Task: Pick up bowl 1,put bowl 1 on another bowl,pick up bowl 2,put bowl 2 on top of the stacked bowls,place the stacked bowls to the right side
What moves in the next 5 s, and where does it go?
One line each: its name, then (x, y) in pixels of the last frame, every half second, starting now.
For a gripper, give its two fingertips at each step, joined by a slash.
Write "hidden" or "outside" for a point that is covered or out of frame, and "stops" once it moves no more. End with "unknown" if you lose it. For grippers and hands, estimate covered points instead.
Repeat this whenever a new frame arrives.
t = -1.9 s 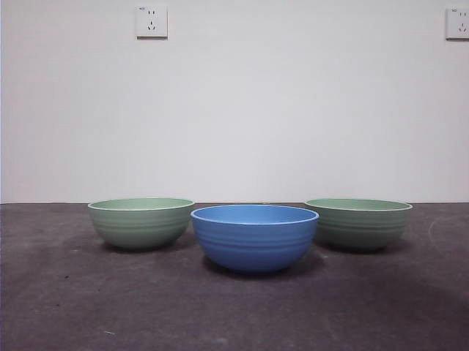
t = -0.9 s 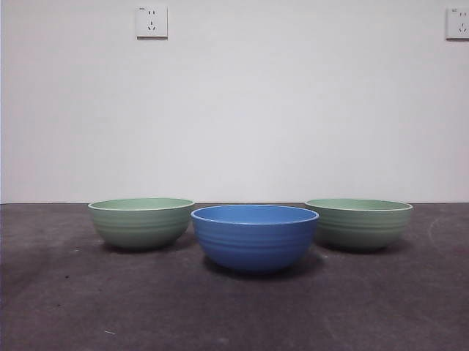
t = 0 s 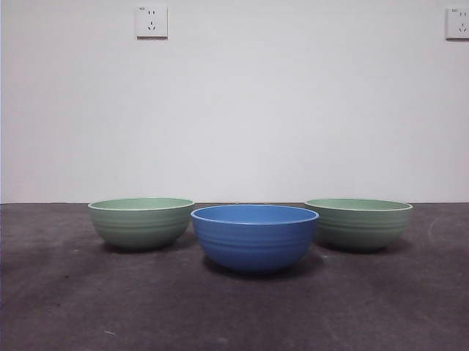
green bowl: (358, 224) (358, 224) (358, 224) (356, 215) (314, 162) (269, 178) (254, 218) stops
left gripper: outside outside outside outside outside outside outside (0, 99)/(39, 76) (59, 175)/(115, 156) (88, 208)/(120, 201) (96, 213)/(107, 211)
right gripper: outside (390, 124)/(465, 157) (379, 200)/(427, 218) (391, 205)/(411, 213) (356, 158)/(365, 162) (313, 168)/(322, 171) (295, 201)/(307, 203) (287, 140)/(312, 147) outside outside outside

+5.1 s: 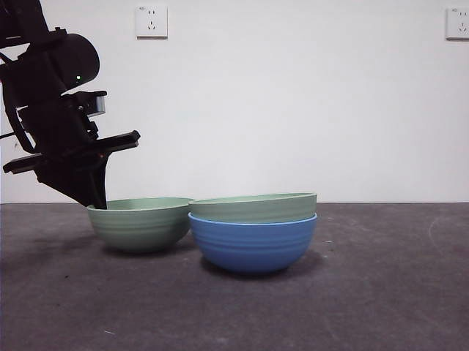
green bowl: (253, 222) (253, 222) (253, 222) (253, 222) (253, 222) (253, 222) (253, 222) (255, 221) (252, 196) (332, 173) (367, 209)
green bowl: (141, 225) (207, 140) (249, 175) (251, 201) (251, 208) (251, 208) (251, 208) (256, 206) (254, 181) (333, 161) (367, 195)
blue bowl: (253, 240) (253, 240) (253, 240) (253, 240) (253, 240) (253, 240) (253, 240) (255, 239) (251, 214) (331, 189) (366, 223)
left gripper: (97, 214)/(105, 212) (156, 130)/(167, 124) (197, 162)/(212, 158) (191, 191)/(223, 182) (182, 91)/(218, 76) outside outside outside outside outside outside
right gripper: outside outside outside outside outside (279, 137)/(348, 162) (282, 190)/(335, 214) (296, 215)/(320, 230) (297, 194)/(314, 203) (367, 173)/(385, 180) (403, 207)/(420, 215)

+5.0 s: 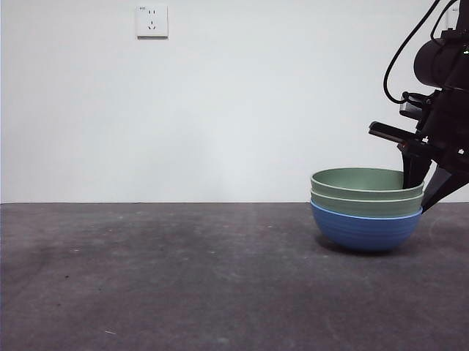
right gripper: (403, 207)/(420, 214) (397, 210)/(427, 226) (394, 168)/(427, 180) (445, 57)/(468, 75) outside outside outside outside outside outside outside

